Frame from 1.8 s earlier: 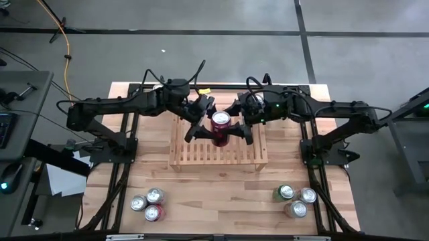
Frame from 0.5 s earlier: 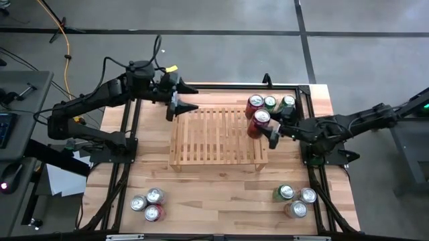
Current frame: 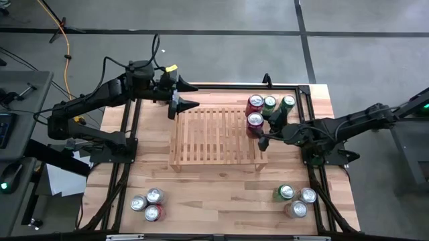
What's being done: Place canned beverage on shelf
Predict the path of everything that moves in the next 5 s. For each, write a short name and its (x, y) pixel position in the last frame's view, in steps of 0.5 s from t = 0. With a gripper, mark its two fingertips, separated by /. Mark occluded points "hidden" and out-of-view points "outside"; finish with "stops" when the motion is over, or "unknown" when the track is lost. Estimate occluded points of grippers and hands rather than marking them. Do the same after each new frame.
robot's left gripper: (198, 90)/(199, 104) (197, 91)/(199, 105) (197, 92)/(198, 105) (197, 92)/(198, 105) (191, 94)/(189, 108) (183, 101)/(181, 110) (175, 103)/(175, 103) (175, 103)/(175, 103) (175, 101)/(175, 101) stops
robot's right gripper: (249, 126)/(256, 115) (250, 123)/(259, 112) (250, 123)/(260, 111) (256, 117)/(265, 106) (260, 109)/(267, 97) (260, 110)/(267, 98) (264, 131)/(264, 130) (261, 139)/(261, 139) (258, 133)/(258, 133) (258, 131)/(258, 131) (255, 130)/(255, 130)

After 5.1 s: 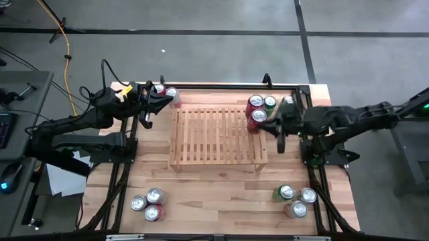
robot's left gripper: (173, 98)/(173, 98) (174, 96)/(174, 98) (171, 77)/(178, 85) (150, 77)/(164, 83) (150, 83)/(164, 85) (152, 84)/(165, 86) (150, 81)/(163, 83) (148, 88)/(162, 90) (154, 88)/(167, 90) (154, 87)/(167, 88) (155, 87)/(164, 88)
robot's right gripper: (255, 121)/(255, 121) (253, 104)/(253, 104) (253, 102)/(253, 102) (253, 106)/(253, 106) stops

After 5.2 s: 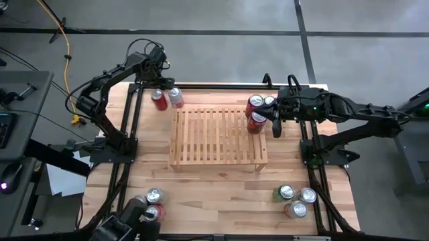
red soda can: (159, 100) (158, 102) (158, 102) (158, 102) (158, 102) (159, 102) (159, 102) (158, 96) (163, 88) (188, 104) (209, 117)
robot's left gripper: (155, 88)/(162, 89) (155, 84)/(159, 85) (148, 86)/(161, 89) (148, 93)/(162, 96) (150, 98)/(164, 100) (149, 99)/(163, 101) (151, 98)/(162, 99) (149, 89)/(160, 90) (153, 86)/(163, 88) (186, 96)/(189, 107) (205, 107)/(205, 123)
robot's right gripper: (254, 111)/(254, 111) (254, 111)/(254, 111) (251, 112)/(251, 112) (248, 114)/(248, 114) (248, 115)/(248, 115) (247, 114)/(247, 114) (251, 112)/(251, 112) (255, 108)/(255, 108) (256, 97)/(256, 97) (240, 105)/(240, 95) (221, 124)/(222, 103)

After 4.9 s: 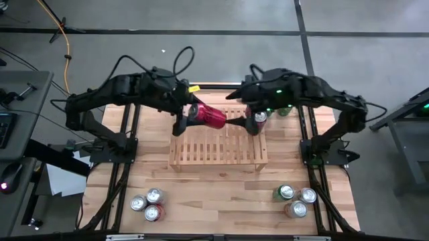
red soda can: (208, 116) (213, 119) (218, 121) (233, 112) (230, 108) (227, 110) (225, 112) (217, 117) (212, 123) (210, 125) (210, 119)
robot's left gripper: (204, 107)/(204, 122) (207, 108)/(206, 125) (206, 105)/(205, 126) (200, 99)/(202, 117) (220, 95)/(221, 113) (229, 95)/(230, 113) (226, 95)/(227, 109) (216, 96)/(218, 111) (216, 112)/(217, 127) (215, 114)/(215, 129) (214, 107)/(216, 123)
robot's right gripper: (224, 122)/(225, 101) (206, 133)/(207, 113) (215, 131)/(215, 117) (231, 122)/(232, 106) (223, 115)/(224, 102) (219, 121)/(220, 107) (219, 121)/(220, 107) (231, 115)/(231, 99) (223, 117)/(225, 99) (213, 123)/(215, 105) (209, 122)/(214, 105)

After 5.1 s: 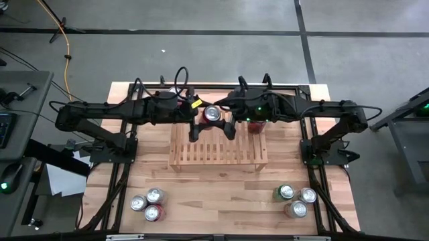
red soda can: (210, 118) (214, 106) (216, 101) (217, 101) (218, 100) (220, 98) (231, 103) (249, 141) hidden (266, 147) (260, 150)
robot's left gripper: (214, 106)/(216, 122) (216, 93)/(223, 107) (220, 91)/(226, 105) (222, 94)/(227, 108) (223, 94)/(227, 111) (219, 90)/(227, 110) (194, 86)/(204, 106) (167, 73)/(180, 87) (169, 73)/(182, 87) (171, 76)/(183, 90) (173, 77)/(184, 93)
robot's right gripper: (209, 120)/(214, 104) (211, 104)/(222, 93) (213, 102)/(225, 91) (213, 104)/(224, 94) (213, 104)/(224, 96) (215, 104)/(225, 96) (229, 97)/(238, 87) (258, 148)/(261, 134) (261, 153)/(265, 139) (256, 141)/(269, 137) (252, 154)/(262, 146)

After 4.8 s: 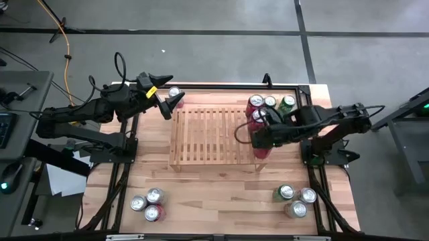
red soda can: (263, 145) (256, 156) (256, 160) (259, 148) (260, 138) stops
robot's left gripper: (173, 77)/(184, 92) (182, 88)/(187, 106) (186, 98)/(185, 114) (180, 80)/(185, 96) stops
robot's right gripper: (257, 141)/(270, 140) (254, 170)/(251, 155) (260, 170)/(251, 156) (256, 149)/(266, 140) (254, 135)/(267, 131) (252, 133)/(266, 130) (253, 136)/(267, 132) (252, 134)/(267, 131) stops

